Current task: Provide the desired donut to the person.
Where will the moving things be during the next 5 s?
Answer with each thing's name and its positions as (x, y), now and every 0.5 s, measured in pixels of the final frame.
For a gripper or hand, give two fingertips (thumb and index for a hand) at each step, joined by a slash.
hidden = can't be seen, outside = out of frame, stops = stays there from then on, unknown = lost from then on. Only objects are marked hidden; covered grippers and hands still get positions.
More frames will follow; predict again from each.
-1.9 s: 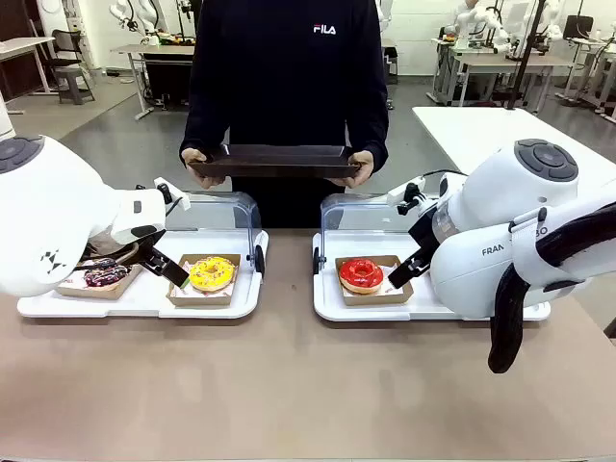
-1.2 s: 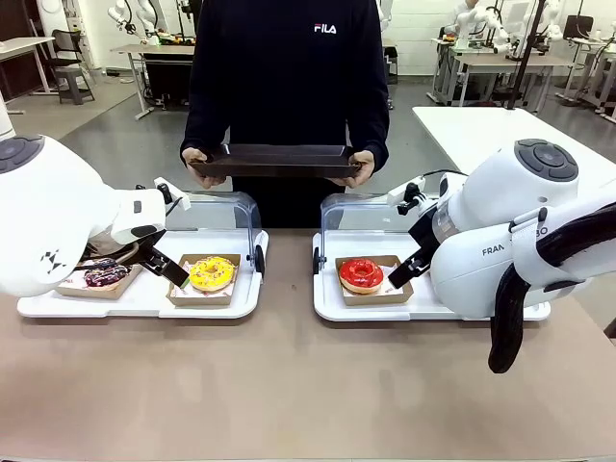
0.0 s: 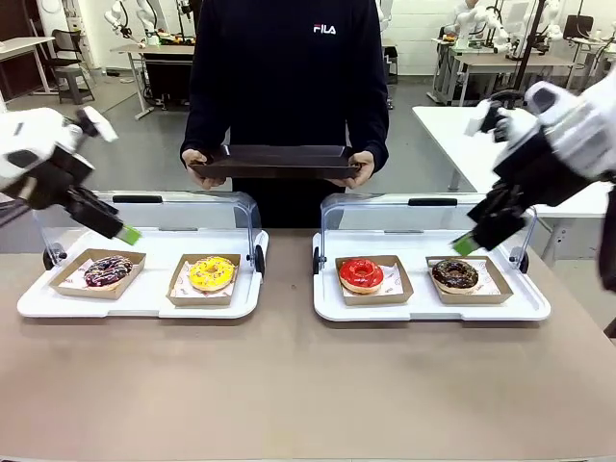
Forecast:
robot's left gripper: (136, 241)/(115, 219) (88, 228)/(70, 204) (75, 224)/(58, 199) (74, 225)/(58, 199) (73, 229)/(59, 203) (69, 232)/(55, 206) (61, 222)/(47, 193) (54, 205)/(39, 173) (57, 200)/(42, 168) stops
robot's right gripper: (473, 219)/(456, 249) (512, 196)/(508, 229) (514, 187)/(514, 221) (526, 174)/(526, 209) (531, 171)/(529, 207) (541, 169)/(536, 203) (546, 167)/(540, 201) (543, 168)/(537, 202) stops

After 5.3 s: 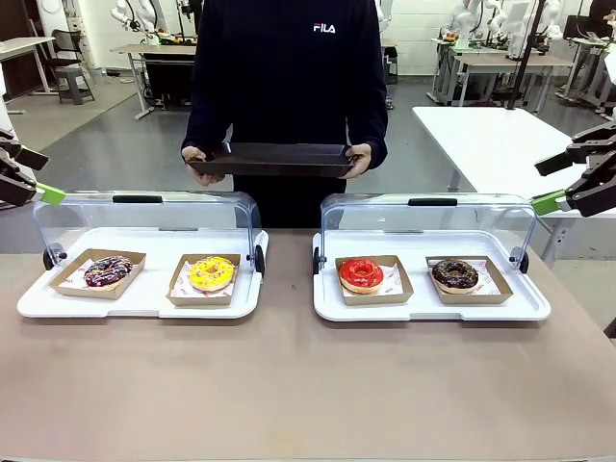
black serving tray: (272, 159) (279, 156) (273, 157) (272, 158) (279, 159) (284, 160) stops
hand on the left: (205, 157)/(217, 177) (157, 170)/(121, 176) (129, 178)/(94, 191) stops
robot's left gripper: (59, 200)/(45, 167) (59, 200)/(45, 167) (59, 200)/(45, 167) (59, 200)/(45, 167) (59, 200)/(45, 167) (35, 240)/(30, 206) outside/(3, 235) outside/(25, 236) (29, 308)/(59, 271) (49, 311)/(73, 276) (47, 303)/(69, 269)

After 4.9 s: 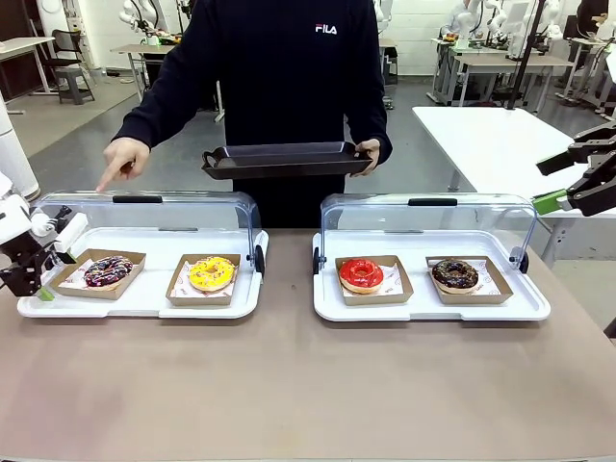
sprinkled donut in cardboard box: (99, 273) (99, 273) (100, 273) (100, 271) (101, 270) (90, 267) (71, 256) (50, 232) (44, 211) stops
black serving tray: (287, 161) (286, 161) (286, 161) (286, 161) (287, 161) (287, 162) (285, 164) (285, 165) (285, 166) (282, 166) (275, 171)
hand on the left: (129, 177)/(97, 191) (129, 177)/(97, 191) (129, 177)/(97, 191) (130, 178)/(97, 191) (130, 178)/(97, 191) (184, 159)/(177, 175) (209, 151)/(210, 168) (209, 154)/(211, 169) (208, 155)/(211, 169) (202, 155)/(206, 169) (186, 159)/(193, 174)
hand on the right: (357, 148)/(353, 175) (356, 148)/(353, 175) (356, 148)/(353, 175) (357, 148)/(353, 175) (357, 148)/(353, 175) (358, 150)/(355, 177) (358, 155)/(359, 176) (360, 161)/(366, 172) (361, 162)/(366, 171) (363, 158)/(365, 170) (366, 159)/(363, 173)
robot's left gripper: (47, 303)/(69, 268) (57, 301)/(70, 281) (58, 304)/(71, 285) (62, 298)/(64, 295) (63, 294)/(63, 294) (46, 295)/(46, 295) (28, 289)/(28, 289) outside outside stops

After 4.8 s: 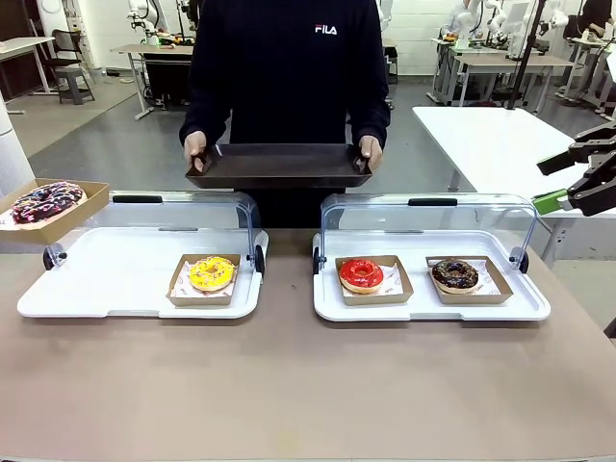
sprinkled donut in cardboard box: (41, 210) (41, 210) (41, 210) (41, 210) (44, 205) (108, 147) (191, 124) (223, 142) (228, 161) stops
black serving tray: (279, 167) (269, 177) (271, 174) stops
hand on the left: (194, 155)/(200, 169) (174, 165)/(182, 181) (175, 162)/(183, 179) (173, 160)/(182, 177) (173, 160)/(182, 177) (172, 160)/(181, 177) (168, 160)/(178, 177) (167, 161)/(176, 179) (168, 161)/(177, 179) (170, 160)/(179, 178) (173, 157)/(180, 175)
robot's left gripper: outside outside outside outside outside (52, 168)/(53, 167) (153, 143)/(154, 142) (196, 157)/(196, 156) (197, 177)/(197, 177) (186, 186)/(198, 166) (181, 175)/(197, 151)

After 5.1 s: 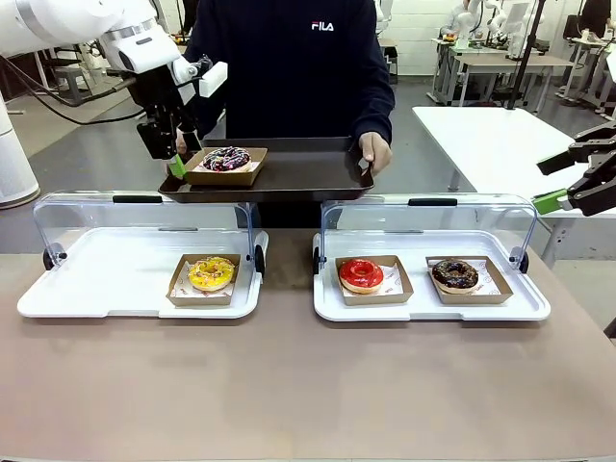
sprinkled donut in cardboard box: (226, 165) (228, 163) (239, 147) (243, 157) (244, 156) (244, 154) (242, 152) (242, 151) (241, 150) (230, 149) (226, 148)
black serving tray: (268, 170) (269, 167) (277, 153) (278, 161) (280, 160) (279, 159) (277, 158) (276, 157) (274, 156) (264, 154) (259, 155)
hand on the left: (173, 156)/(180, 174) (175, 155)/(185, 172) (199, 135)/(202, 150) (200, 150)/(204, 164) (203, 149)/(205, 163) (202, 148)/(203, 161) (201, 147)/(201, 160) (200, 147)/(201, 159) (199, 147)/(201, 158) (189, 146)/(193, 157) (184, 146)/(188, 156)
hand on the right: (369, 159)/(364, 174) (363, 158)/(359, 170) (362, 142)/(360, 155) (358, 153)/(357, 165) (359, 151)/(358, 163) (358, 150)/(357, 162) (357, 150)/(356, 160) (355, 149)/(355, 160) (355, 145)/(355, 159) (434, 169)/(455, 187) (448, 175)/(475, 193)
robot's left gripper: (180, 174)/(195, 153) (172, 183)/(194, 161) (173, 181)/(194, 159) (142, 164)/(163, 138) (88, 222)/(102, 181) (67, 216)/(75, 176) (59, 216)/(66, 181) (61, 220)/(68, 186) stops

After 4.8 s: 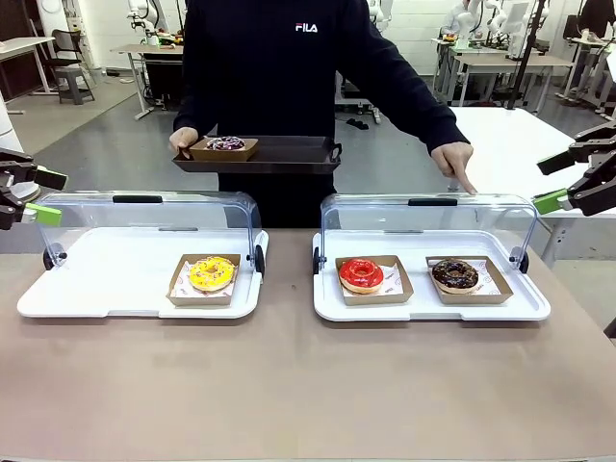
sprinkled donut in cardboard box: (224, 148) (228, 148) (234, 148) stops
black serving tray: (257, 155) (262, 155) (267, 155) (272, 154) stops
hand on the left: (182, 145)/(187, 156) (186, 146)/(191, 157) (192, 146)/(196, 157) (197, 146)/(201, 157) stops
robot's right gripper: (542, 171)/(537, 205) (542, 171)/(537, 205) (539, 174)/(535, 208) (557, 242)/(570, 264) (569, 262)/(592, 286) (556, 273)/(580, 302) (524, 282)/(546, 319) (510, 270)/(529, 307) (497, 265)/(517, 301) (494, 280)/(503, 295) (497, 288)/(499, 292)

